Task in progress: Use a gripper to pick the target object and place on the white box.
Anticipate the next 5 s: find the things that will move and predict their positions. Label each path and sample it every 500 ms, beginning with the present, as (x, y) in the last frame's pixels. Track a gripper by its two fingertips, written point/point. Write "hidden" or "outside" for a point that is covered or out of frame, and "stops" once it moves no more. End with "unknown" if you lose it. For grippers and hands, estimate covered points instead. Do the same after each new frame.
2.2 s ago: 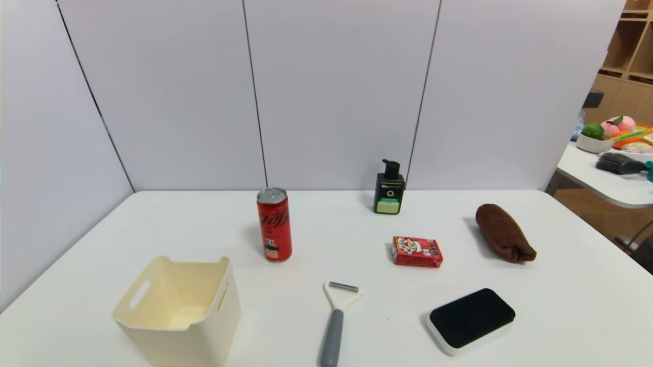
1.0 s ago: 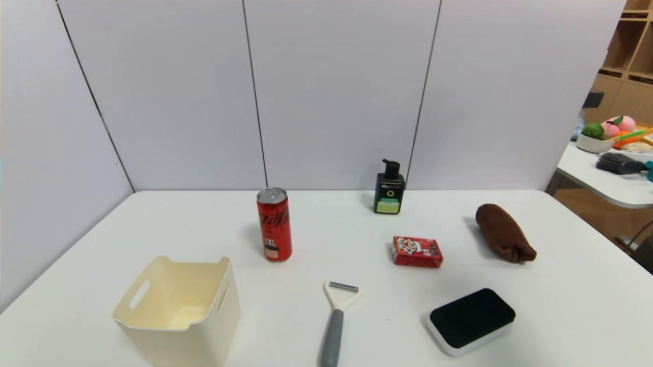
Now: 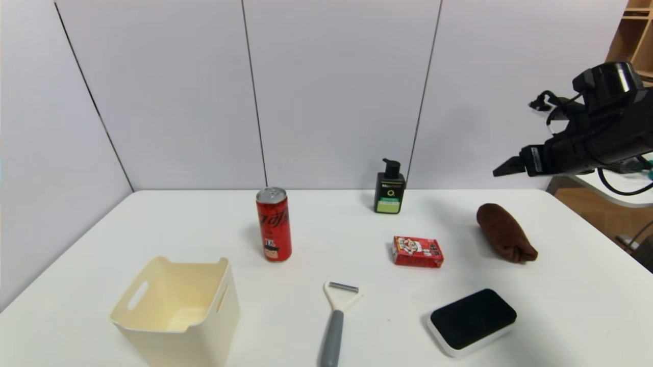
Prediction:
rolled brown towel: (504, 232) (504, 232) (504, 232) (504, 232) (504, 232) (504, 232) (504, 233) (493, 219) (444, 167) (378, 99) (312, 31)
black gripper: (494, 174)/(493, 171) (490, 190)/(492, 184) (487, 207)/(492, 196) (480, 220)/(487, 205) (474, 226)/(483, 209) (477, 230)/(485, 212) (480, 231)/(486, 217) (472, 216)/(477, 208) (425, 159)/(431, 155) (360, 85)/(367, 82) (294, 10)/(302, 10)

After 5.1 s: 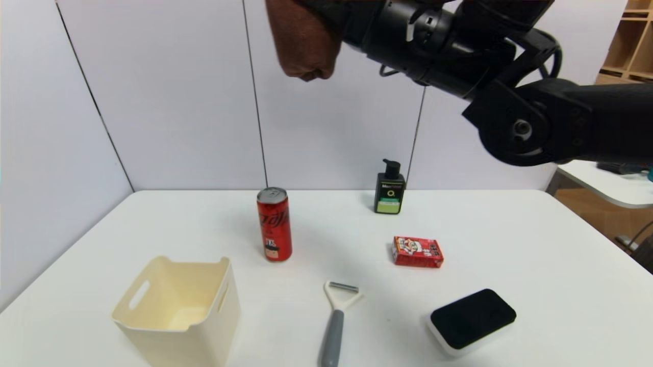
rolled brown towel: (303, 22) (235, 108) (175, 186) (170, 218) (164, 246) (157, 251) (157, 263) (176, 296) stops
black gripper: (286, 0)/(294, 0) (209, 91)/(220, 89) (141, 174)/(156, 169) (137, 212)/(154, 200) (133, 245)/(152, 226) (124, 250)/(150, 223) (116, 255)/(151, 220) (110, 262)/(158, 213) (216, 221)/(248, 188) (330, 178)/(343, 162) (432, 148)/(433, 145)

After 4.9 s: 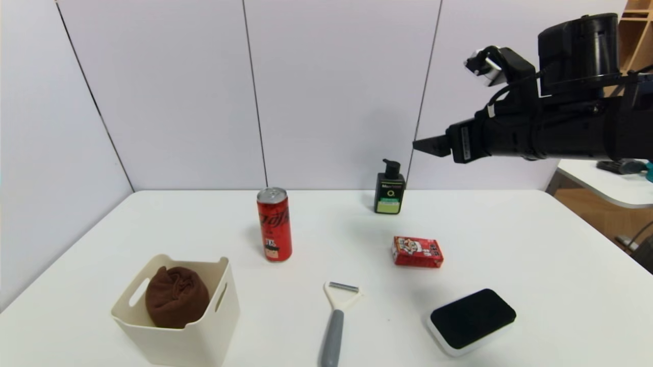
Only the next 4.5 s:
black gripper: (413, 146)/(413, 143) (485, 154)/(485, 150) (560, 171)/(561, 167) (629, 223)/(629, 219) outside outside outside outside outside outside

